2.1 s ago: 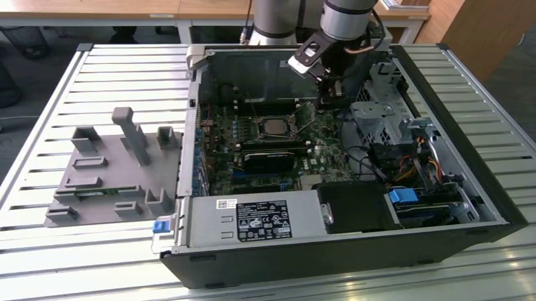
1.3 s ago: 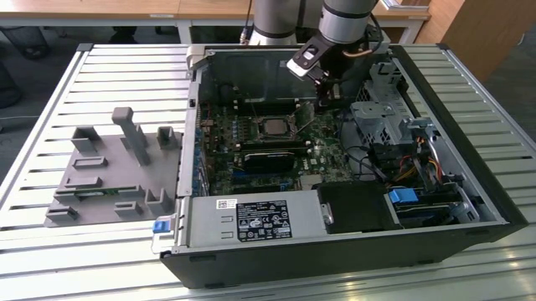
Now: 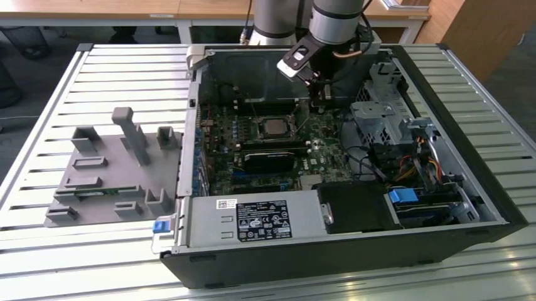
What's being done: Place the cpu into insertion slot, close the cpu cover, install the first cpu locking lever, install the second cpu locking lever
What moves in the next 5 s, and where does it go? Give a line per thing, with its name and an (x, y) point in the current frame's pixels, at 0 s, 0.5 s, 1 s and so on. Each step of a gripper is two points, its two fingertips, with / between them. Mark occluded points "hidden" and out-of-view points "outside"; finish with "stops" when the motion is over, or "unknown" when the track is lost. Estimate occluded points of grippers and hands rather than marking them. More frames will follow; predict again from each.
metal cpu cover: (300, 117) (297, 117) (295, 117) (292, 117) (286, 119) (278, 125) stops
gripper: (315, 123)/(315, 122) (313, 123)/(313, 123) (308, 123)/(308, 123) (305, 124)/(305, 124) (302, 125)/(302, 125) (301, 126)/(301, 126) (298, 127)/(298, 127) (290, 128)/(290, 128) (287, 130)/(287, 130) (285, 132)/(285, 132) (278, 134)/(278, 133)

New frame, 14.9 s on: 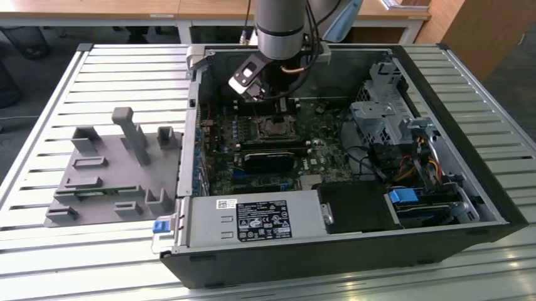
gripper: (281, 134)/(281, 134) (281, 132)/(281, 132) (281, 128)/(281, 128) (281, 125)/(281, 125) (281, 122)/(281, 122) (282, 120)/(282, 119) (282, 118)/(282, 117) (282, 115)/(282, 114) (282, 110)/(282, 110) stops

